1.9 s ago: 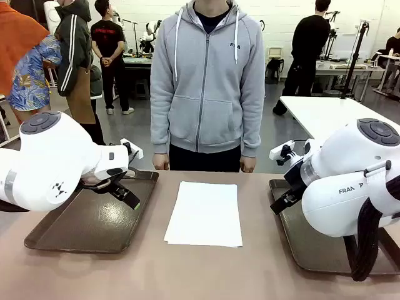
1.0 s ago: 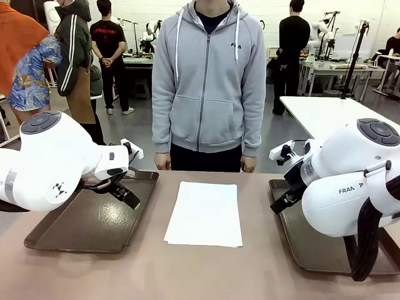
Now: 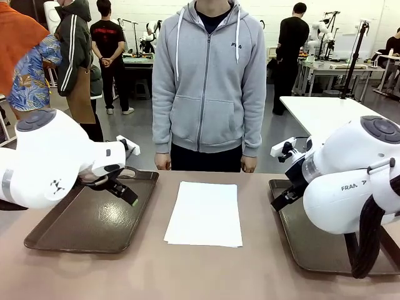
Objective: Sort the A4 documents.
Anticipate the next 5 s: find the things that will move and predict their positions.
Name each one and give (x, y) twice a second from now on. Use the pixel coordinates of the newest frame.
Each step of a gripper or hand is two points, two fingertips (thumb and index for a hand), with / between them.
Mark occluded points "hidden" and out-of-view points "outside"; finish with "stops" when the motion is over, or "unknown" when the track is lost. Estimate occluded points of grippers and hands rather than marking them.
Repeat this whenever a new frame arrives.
hand on the left: (169, 169)/(164, 170) (169, 169)/(164, 170) (169, 169)/(165, 170) (169, 169)/(165, 170) (169, 169)/(164, 170) (168, 169)/(164, 170) (171, 167)/(167, 170) (174, 157)/(170, 160) (184, 170)/(173, 173) (197, 189)/(176, 193) (195, 187)/(174, 193)
hand on the right: (242, 169)/(246, 172) (242, 169)/(246, 172) (243, 169)/(247, 172) (243, 169)/(247, 172) (244, 169)/(248, 172) (243, 170)/(247, 172) (237, 168)/(241, 171) (235, 155)/(238, 160) (230, 168)/(238, 172) (224, 188)/(237, 189) (231, 187)/(238, 186)
robot's left gripper: (134, 202)/(114, 189) (116, 177)/(95, 169) (90, 160)/(77, 153) (77, 174)/(63, 167) (80, 178)/(66, 170) (77, 175)/(65, 166) (72, 166)/(61, 156) (72, 162)/(60, 152) stops
robot's right gripper: (296, 193)/(275, 207) (318, 170)/(297, 179) (354, 150)/(336, 155) (363, 150)/(345, 153) stops

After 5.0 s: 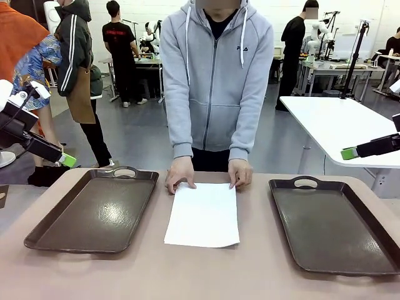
white A4 sheet: (204, 214) (200, 207) (193, 167) (196, 165) (199, 162) (195, 162) (195, 163) (197, 164) (199, 163) (201, 161) (202, 160)
hand on the left: (195, 187)/(174, 193) (191, 182)/(174, 191) (179, 160)/(173, 164) (177, 154)/(171, 157) (176, 148)/(169, 150) (172, 145)/(167, 149) (171, 146)/(166, 150) (173, 148)/(167, 152) (177, 148)/(171, 151) (179, 146)/(173, 149) (180, 145)/(174, 149)
hand on the right: (231, 187)/(238, 186) (236, 182)/(240, 184) (231, 160)/(233, 164) (229, 153)/(234, 157) (228, 146)/(234, 149) (265, 157)/(281, 166) (291, 162)/(309, 175) (305, 163)/(322, 176) (311, 161)/(327, 175) stops
robot's right gripper: (361, 151)/(344, 154) (361, 151)/(344, 154) (361, 151)/(344, 154) (361, 151)/(344, 154) (361, 151)/(344, 154) (361, 151)/(344, 154) (361, 151)/(344, 154) (361, 151)/(344, 154) (361, 151)/(344, 154) (350, 162)/(333, 160) (290, 174)/(279, 155)

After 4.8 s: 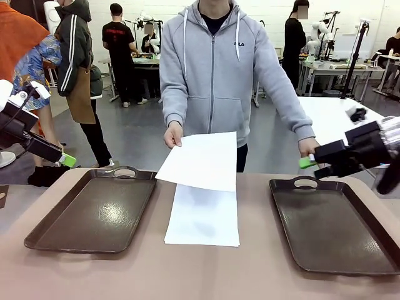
white A4 sheet: (202, 161) (202, 160) (202, 159) (202, 159) (203, 160) (204, 161) (204, 161) (204, 161) (206, 173) (216, 178) (218, 177)
hand on the left: (180, 146)/(174, 149) (180, 145)/(174, 148) (180, 145)/(174, 148) (180, 145)/(174, 149) (180, 146)/(174, 150) (180, 147)/(174, 151) (180, 148)/(174, 151) (180, 147)/(175, 150) (177, 148)/(178, 149) (173, 160)/(175, 161) (174, 167)/(171, 170)
hand on the right: (313, 163)/(329, 176) (313, 163)/(328, 177) (313, 164)/(328, 177) (312, 164)/(327, 178) (313, 165)/(328, 178) (314, 166)/(329, 179) (314, 166)/(329, 179) (314, 166)/(329, 179) (314, 166)/(330, 179) (313, 167)/(328, 181) (311, 168)/(326, 184)
robot's right gripper: (315, 175)/(300, 164) (259, 176)/(251, 153) (239, 170)/(231, 148) (230, 171)/(223, 148) (227, 170)/(222, 145) (224, 169)/(221, 151) (222, 162)/(221, 156) (222, 159)/(221, 158) (222, 160)/(222, 160) stops

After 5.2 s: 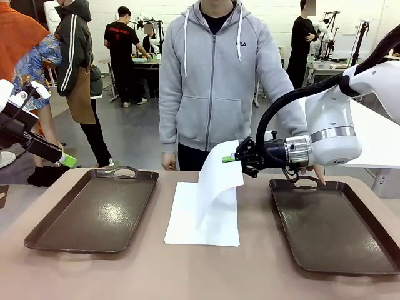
white A4 sheet: (216, 179) (217, 186) (258, 176) (298, 191) (311, 197) (318, 205) (319, 210) (321, 213) (324, 214) (324, 216) (324, 218)
hand on the right: (311, 169)/(325, 184) (314, 168)/(329, 182) (313, 169)/(328, 184) (317, 163)/(334, 176) (319, 165)/(336, 179) (319, 164)/(335, 179) (319, 165)/(335, 179) (319, 166)/(334, 180) (310, 165)/(323, 178) (286, 162)/(296, 172) (263, 159)/(269, 166)
robot's right gripper: (223, 162)/(223, 162) (225, 166)/(225, 166) (271, 158)/(271, 158) (308, 171)/(308, 171) (317, 176)/(317, 175) (324, 188)/(324, 187) (328, 196)/(327, 195) (328, 203)/(328, 203) (332, 204)/(332, 204) (333, 208)/(333, 208) (337, 210)/(331, 204)

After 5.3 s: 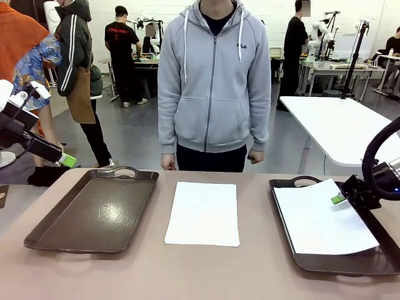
hand on the left: (173, 167)/(171, 171) (174, 167)/(171, 170) (175, 166)/(172, 169) (176, 165)/(173, 168) (176, 164)/(173, 167) (176, 163)/(173, 167) (176, 164)/(173, 168) (174, 165)/(171, 168) (171, 164)/(168, 168) (175, 167)/(167, 172) (183, 177)/(171, 180)
hand on the right: (249, 157)/(252, 163) (247, 159)/(251, 163) (246, 160)/(249, 164) (244, 161)/(248, 165) (245, 162)/(248, 166) (245, 163)/(248, 166) (245, 164)/(248, 167) (243, 164)/(246, 168) (240, 162)/(244, 167) (240, 166)/(247, 170) (236, 175)/(246, 181)
robot's right gripper: (342, 211)/(333, 200) (356, 210)/(340, 194) (358, 210)/(341, 194) (358, 210)/(341, 194) (358, 210)/(341, 194) (358, 210)/(341, 194) (358, 197)/(343, 185) (334, 168)/(328, 167) (339, 153)/(337, 164) (333, 146)/(329, 156) (332, 143)/(329, 153)

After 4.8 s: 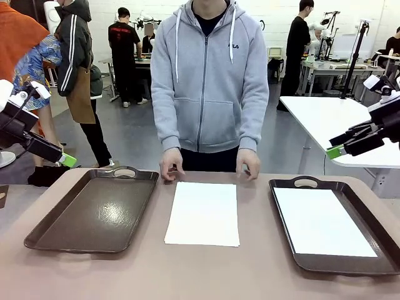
white A4 sheet: (204, 213) (201, 211) (204, 195) (211, 170) (208, 154) (208, 154) (206, 151) (206, 149) stops
hand on the left: (184, 174)/(171, 179) (181, 180)/(172, 181) (181, 171)/(174, 172) (182, 152)/(177, 155) (185, 146)/(179, 149) (183, 145)/(179, 149) (173, 147)/(167, 152) (129, 159)/(116, 170) stops
hand on the right: (239, 176)/(249, 179) (233, 175)/(240, 183) (229, 166)/(236, 174) (226, 152)/(235, 157) (229, 146)/(238, 149) (230, 146)/(239, 149) (230, 144)/(240, 147) (231, 142)/(242, 146) (230, 142)/(241, 145) stops
robot's left gripper: (72, 163)/(60, 153) (72, 163)/(60, 153) (72, 163)/(60, 153) (72, 163)/(60, 153) (72, 163)/(60, 153) (72, 163)/(60, 153) (72, 163)/(60, 153) (72, 163)/(60, 153) (72, 163)/(60, 153) (72, 163)/(60, 153) (99, 158)/(84, 157)

